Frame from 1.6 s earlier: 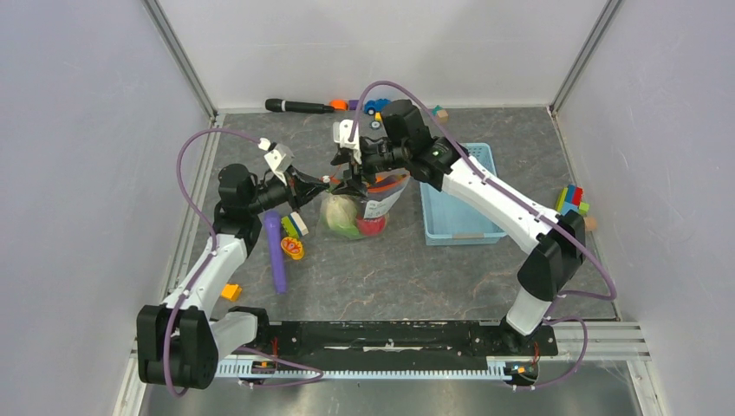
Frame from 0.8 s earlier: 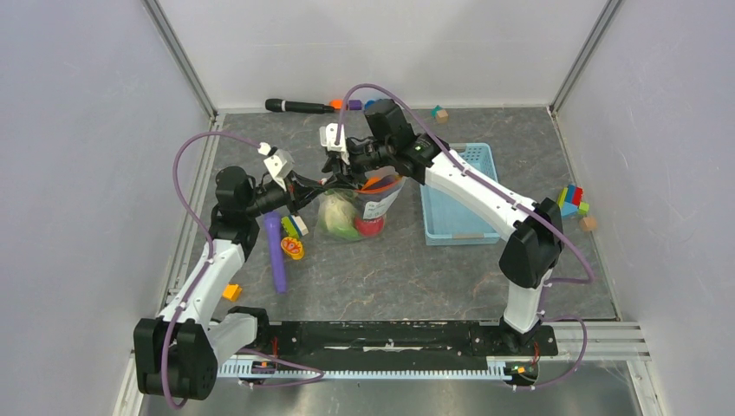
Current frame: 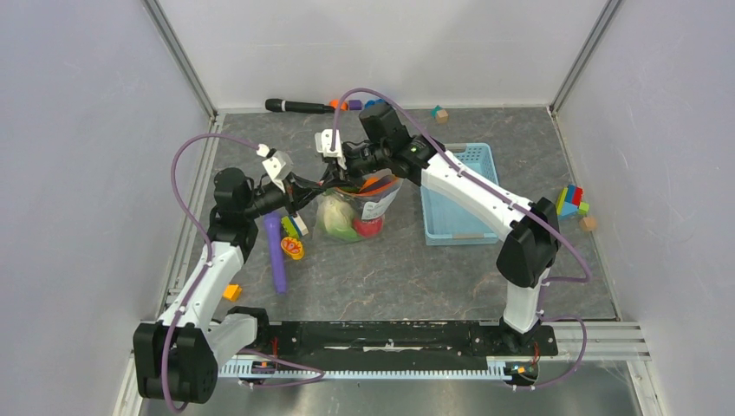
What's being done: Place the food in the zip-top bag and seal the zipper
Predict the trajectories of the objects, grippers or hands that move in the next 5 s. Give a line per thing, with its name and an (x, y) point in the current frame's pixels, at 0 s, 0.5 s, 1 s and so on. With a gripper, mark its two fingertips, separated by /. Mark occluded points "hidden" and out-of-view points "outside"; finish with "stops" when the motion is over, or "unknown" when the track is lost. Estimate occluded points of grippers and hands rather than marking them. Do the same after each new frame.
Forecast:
clear zip-top bag with orange zipper: (358, 206) (357, 208) (356, 209) (355, 210) (355, 210) (356, 209) (357, 208) (358, 206) (371, 193) (378, 188) (369, 205)
pale green toy cabbage: (336, 218) (336, 219) (335, 219) (335, 219) (335, 219) (335, 219) (336, 218) (339, 215) (352, 200) (358, 193) (348, 214)
red toy fruit: (367, 224) (367, 225) (367, 225) (367, 225) (367, 225) (366, 224) (367, 223) (370, 219) (381, 210) (386, 208) (379, 225)
yellow toy fruit: hidden hidden hidden hidden hidden hidden (379, 221) (381, 216) (392, 210) (399, 209) (394, 225)
robot's left gripper: (326, 187)/(326, 187) (323, 191)/(323, 191) (321, 192)/(321, 192) (320, 194)/(320, 194) (320, 195)/(320, 195) (319, 194)/(319, 194) (318, 193)/(318, 193) (317, 192)/(317, 192) (315, 191)/(315, 191) (303, 178)/(325, 198) (324, 150)/(339, 182)
robot's right gripper: (321, 185)/(321, 184) (321, 187)/(321, 186) (323, 187)/(323, 186) (326, 186)/(326, 185) (330, 186)/(330, 185) (343, 182)/(343, 181) (351, 179)/(351, 178) (357, 177)/(357, 176) (371, 170)/(371, 169) (385, 163)/(385, 162) (367, 178)/(367, 178)

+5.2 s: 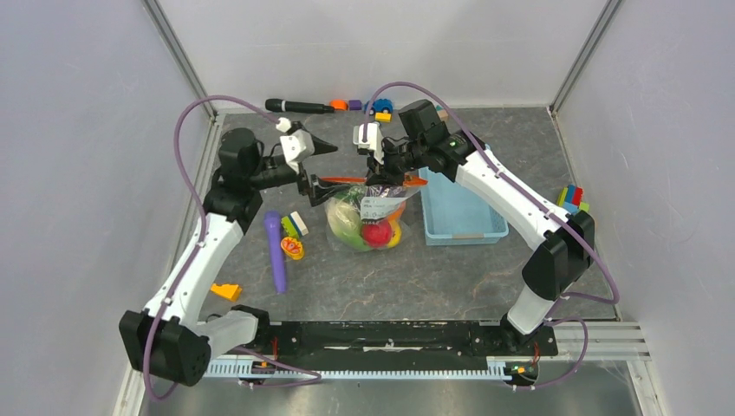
robot's left gripper: (338, 150)/(349, 184) (347, 171)/(352, 202) (351, 192)/(352, 200) (349, 197)/(349, 197) (347, 199)/(347, 199) (347, 198)/(347, 198) (346, 197)/(346, 197) (347, 196)/(347, 196) (348, 197)/(348, 197) (345, 197)/(345, 197) (342, 197)/(342, 197)
robot's right gripper: (366, 180)/(366, 179) (362, 181)/(362, 180) (360, 185)/(360, 184) (362, 185)/(362, 185) (368, 185)/(369, 185) (371, 184)/(372, 183) (376, 182)/(376, 181) (382, 181)/(382, 180) (392, 184)/(392, 183) (422, 182)/(422, 181) (432, 181)/(432, 180)

